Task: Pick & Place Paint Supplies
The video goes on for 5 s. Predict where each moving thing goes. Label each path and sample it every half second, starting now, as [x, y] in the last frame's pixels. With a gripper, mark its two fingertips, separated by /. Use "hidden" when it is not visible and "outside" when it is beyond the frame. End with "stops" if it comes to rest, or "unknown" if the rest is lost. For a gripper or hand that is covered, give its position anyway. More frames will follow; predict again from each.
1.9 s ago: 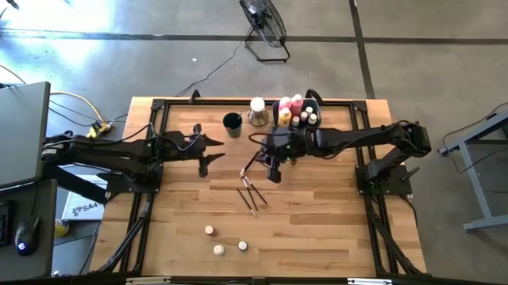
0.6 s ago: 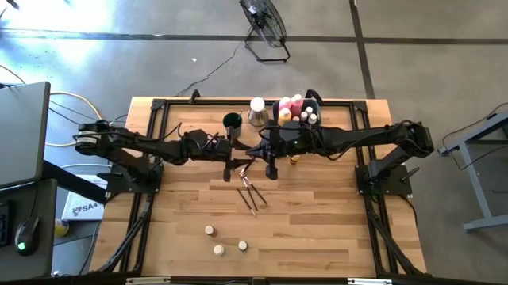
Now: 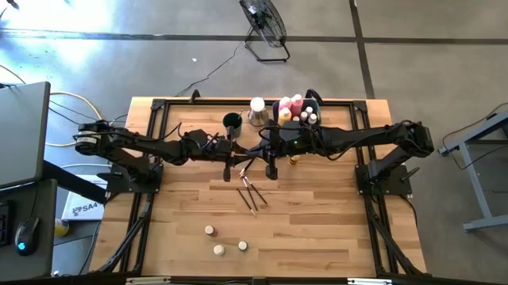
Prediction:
thin black paintbrush: [248, 154] [250, 156] [252, 158] [247, 146] [236, 122] [232, 110] [236, 116] stops
robot's left gripper: [255, 154]/[255, 157] [255, 155]/[255, 156] [255, 156]/[255, 156] [251, 146]/[251, 146] [231, 109]/[231, 109] [232, 108]/[233, 108] [236, 114]/[236, 114] [235, 113]/[236, 114] [236, 113]/[237, 115] [235, 108]/[238, 113] [224, 100]/[227, 106]
robot's right gripper: [248, 153]/[248, 153] [248, 153]/[248, 153] [247, 153]/[247, 153] [261, 154]/[261, 146] [271, 161]/[271, 154] [263, 165]/[264, 158] stops

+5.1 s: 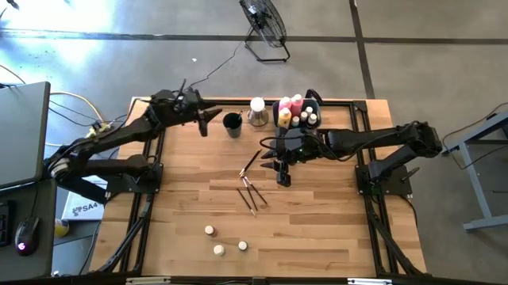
robot's left gripper: [220, 103]/[223, 109] [213, 114]/[215, 119] [218, 131]/[218, 138] [212, 168]/[210, 176] [202, 176]/[199, 185] [203, 169]/[202, 177] stops
robot's right gripper: [262, 165]/[263, 159] [265, 166]/[265, 160] [268, 176]/[268, 170] [267, 179]/[267, 173] [259, 182]/[259, 176] [270, 165]/[272, 159] [290, 144]/[294, 141] [290, 150]/[295, 145] [290, 149]/[297, 144] [293, 153]/[300, 148] [291, 157]/[298, 151]

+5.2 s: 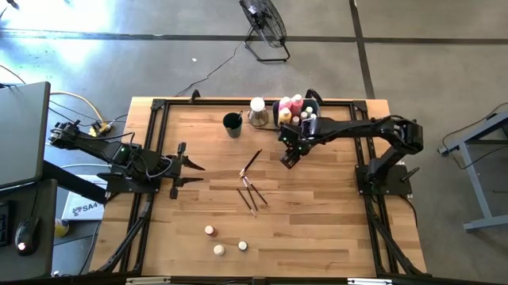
robot's right gripper: [291, 157]/[297, 151] [292, 158]/[297, 153] [292, 159]/[297, 153] [292, 160]/[298, 154] [293, 159]/[297, 155] [294, 158]/[297, 154] [297, 149]/[301, 145] [309, 124]/[314, 122] [316, 107]/[321, 105] [319, 99]/[324, 97] [316, 98]/[321, 97]

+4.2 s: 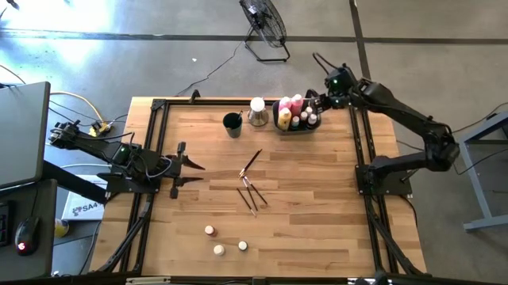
robot's right gripper: [319, 102]/[324, 100] [318, 99]/[324, 98] [315, 99]/[320, 98] [313, 103]/[318, 101] [312, 105]/[316, 104] [309, 103]/[315, 102] [311, 99]/[317, 97] [314, 100]/[317, 97] [290, 132]/[290, 131] [290, 154]/[290, 154] [291, 144]/[291, 144]

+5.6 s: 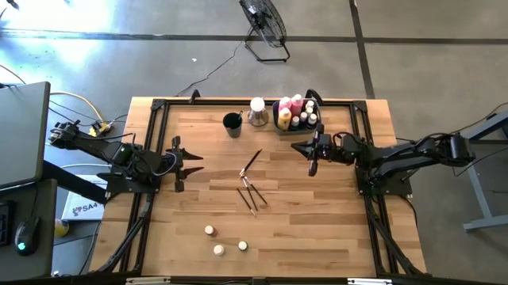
robot's left gripper: [203, 158]/[204, 167] [202, 154]/[204, 162] [204, 160]/[204, 166] [202, 184]/[201, 187] [209, 196]/[206, 201] [208, 218]/[198, 225] [215, 222]/[202, 232] [217, 222]/[204, 232] [218, 219]/[207, 231] [218, 224]/[204, 234] [220, 225]/[207, 236]

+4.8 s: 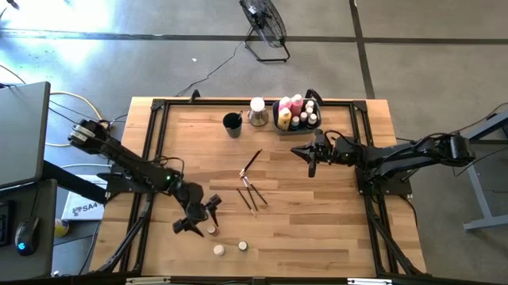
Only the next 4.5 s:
small red-brown paint bottle with white cap: [213, 230] [213, 230] [213, 230] [213, 230] [213, 230] [213, 230] [212, 229] [220, 221] [234, 203] [246, 174]
robot's left gripper: [218, 227]/[204, 237] [219, 226]/[206, 237] [221, 224]/[209, 236] [222, 227]/[210, 238] [222, 230]/[210, 241] [219, 233]/[212, 239] [219, 233]/[213, 238] [227, 223]/[224, 229] [242, 202]/[241, 209] [258, 169]/[258, 175]

